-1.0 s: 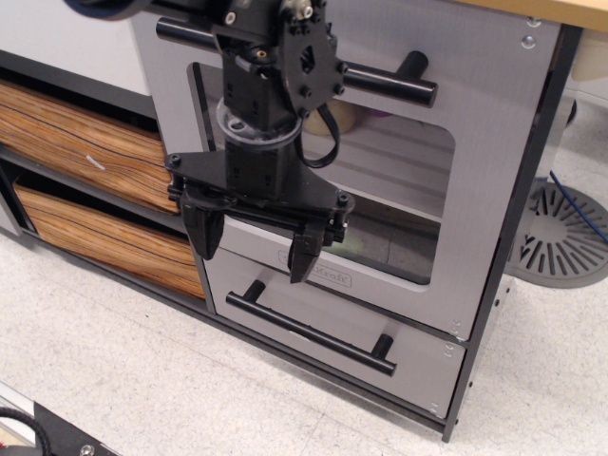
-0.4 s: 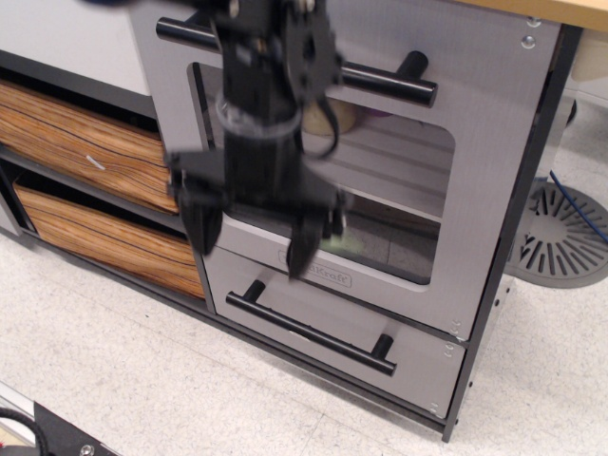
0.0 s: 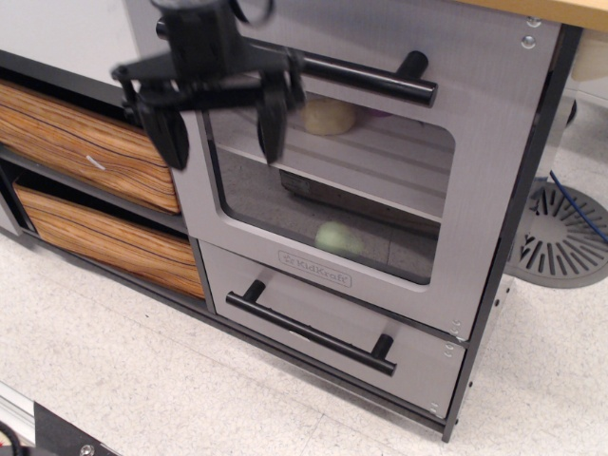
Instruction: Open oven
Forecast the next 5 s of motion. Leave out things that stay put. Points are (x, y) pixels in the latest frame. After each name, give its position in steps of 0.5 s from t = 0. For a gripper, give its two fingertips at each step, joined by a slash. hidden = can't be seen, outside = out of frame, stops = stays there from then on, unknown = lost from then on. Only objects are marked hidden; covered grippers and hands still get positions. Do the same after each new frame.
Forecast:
gray oven door with window and black handle: (325, 156) (325, 156) (325, 156) (322, 159) (308, 173) (303, 181) (303, 181) (302, 184) (301, 185) (303, 181) (306, 176)
black robot gripper: (179, 169)/(272, 162) (139, 118)/(215, 71) (166, 79)/(226, 20) (185, 101)/(242, 45) (181, 141)/(247, 79) (154, 159)/(233, 117) (124, 179)/(220, 160) (56, 218)/(141, 216) (0, 202)/(69, 198) (0, 137)/(49, 122) (0, 87)/(73, 66)

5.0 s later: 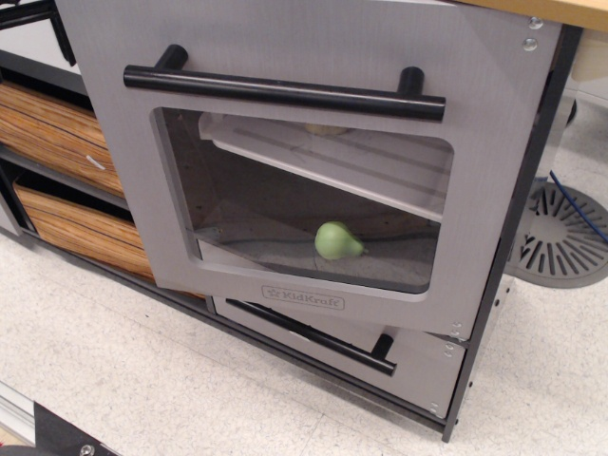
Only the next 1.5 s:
gray oven door with window and black handle: (306, 176) (301, 195) (295, 215) (316, 276)
black robot gripper: (0, 87)/(73, 66) (40, 102)/(121, 84) (81, 116)/(169, 103) (118, 195)/(208, 192)

